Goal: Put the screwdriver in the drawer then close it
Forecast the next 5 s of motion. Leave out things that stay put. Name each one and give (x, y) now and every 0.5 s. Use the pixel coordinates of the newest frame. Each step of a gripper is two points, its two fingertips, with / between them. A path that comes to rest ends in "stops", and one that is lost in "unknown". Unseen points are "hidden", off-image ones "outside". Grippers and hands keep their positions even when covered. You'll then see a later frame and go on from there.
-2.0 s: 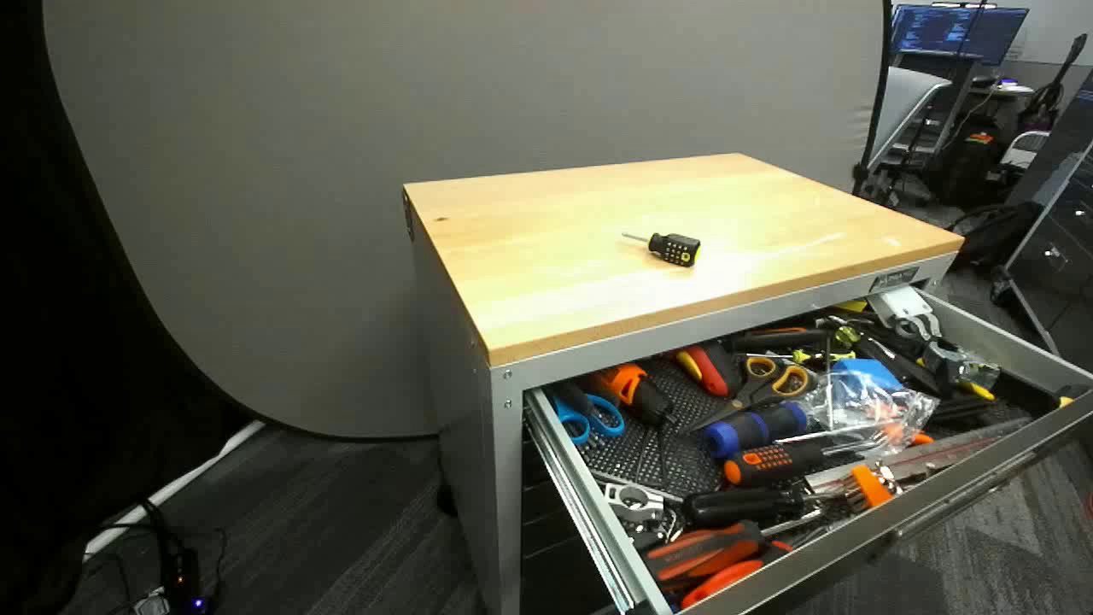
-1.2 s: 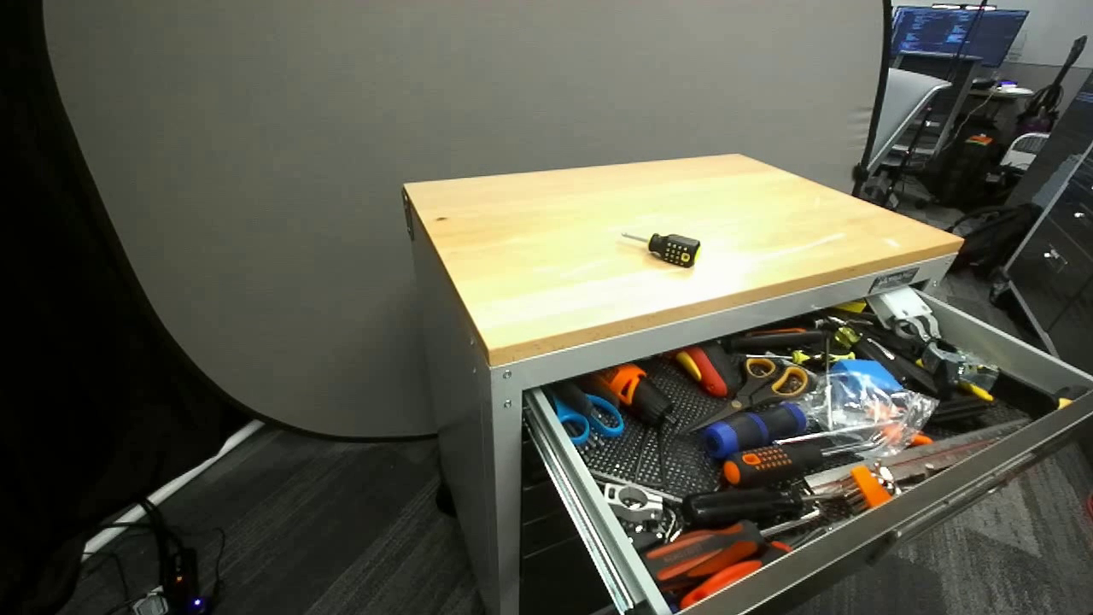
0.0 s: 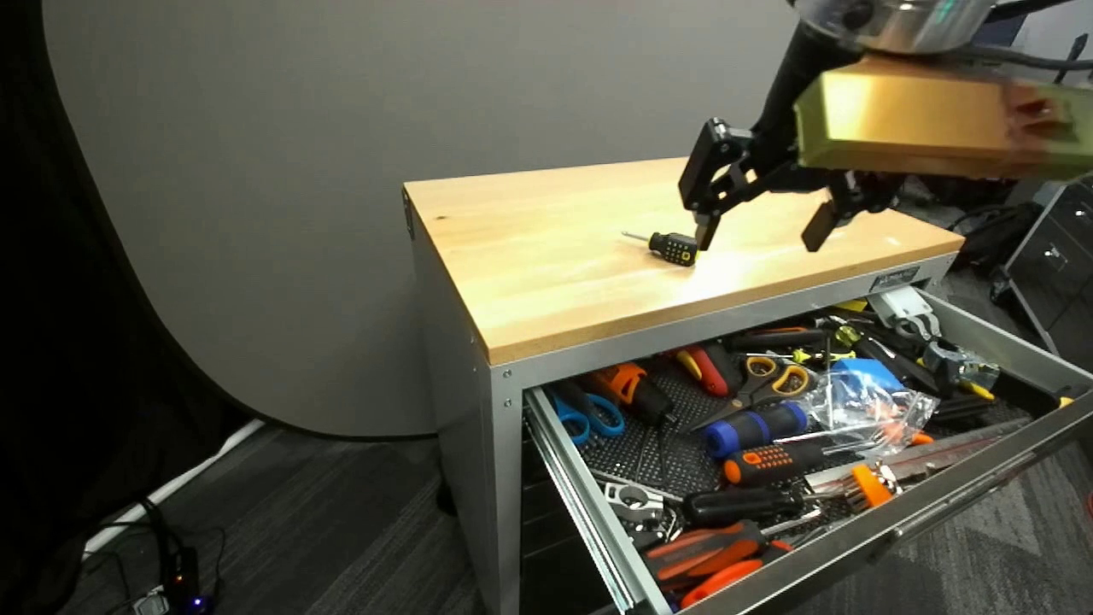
stubby black and yellow screwdriver: (668, 248) (668, 248) (668, 248) (668, 248) (665, 249) (669, 255) (692, 265) (776, 299) (811, 364) (757, 366) (757, 366)
gripper: (803, 246)/(704, 246) (690, 268)/(612, 270) (653, 223)/(578, 221) (700, 205)/(627, 215) (683, 233)/(631, 242) (671, 240)/(658, 243) (691, 253)/(684, 255) (767, 276)/(759, 277) (844, 334)/(821, 336) (861, 358)/(788, 364) (931, 343)/(852, 359)

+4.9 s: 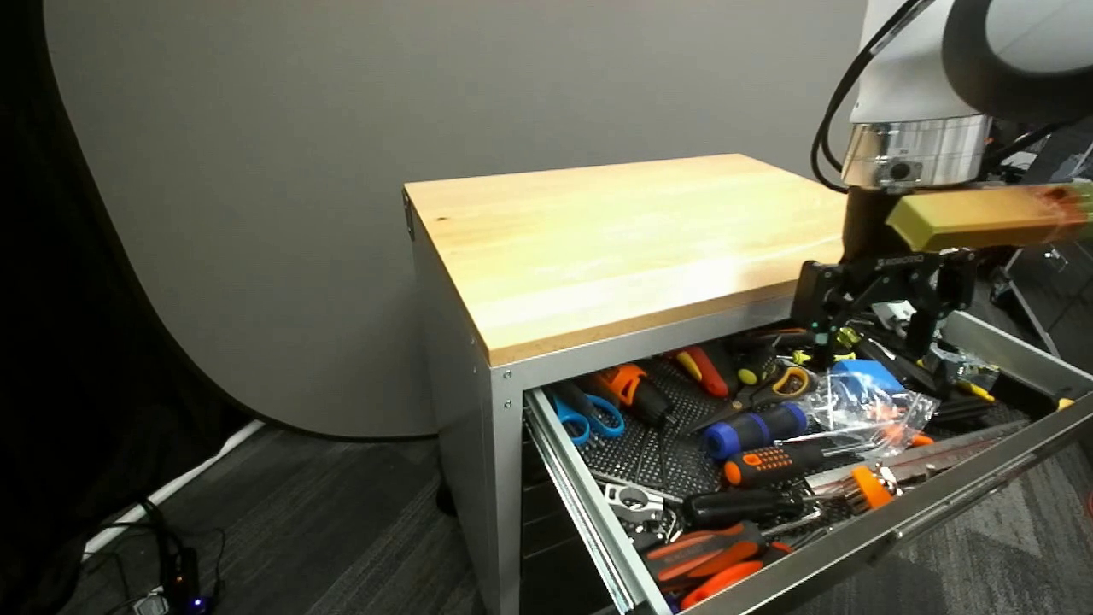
metal tool drawer: (799, 441) (799, 441) (799, 441) (799, 441) (799, 441) (799, 441) (799, 441) (798, 440) (784, 431) (760, 417) (735, 402)
gripper: (913, 350)/(828, 363) (1006, 327)/(948, 342) (1028, 325)/(975, 338) (1063, 318)/(1009, 332) outside/(1054, 367) outside outside outside (1089, 428)/(1087, 429) (1006, 414)/(1004, 414) (909, 384)/(907, 384)

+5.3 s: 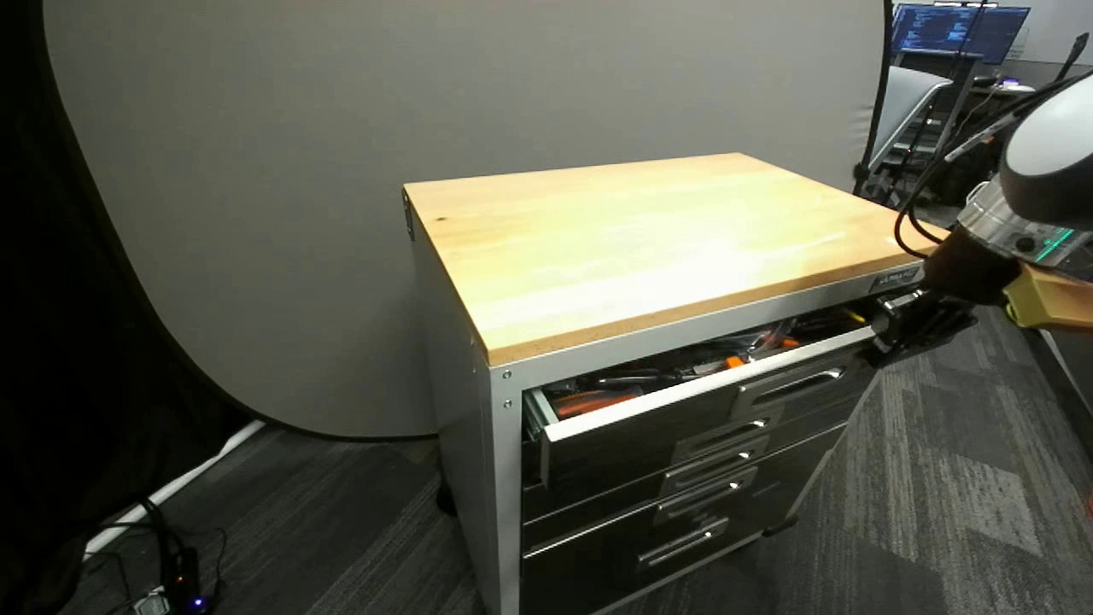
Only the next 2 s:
gripper: (873, 363)/(872, 364) (852, 340)/(850, 340) (841, 332)/(840, 332) (844, 338)/(833, 337) (920, 326)/(895, 334)

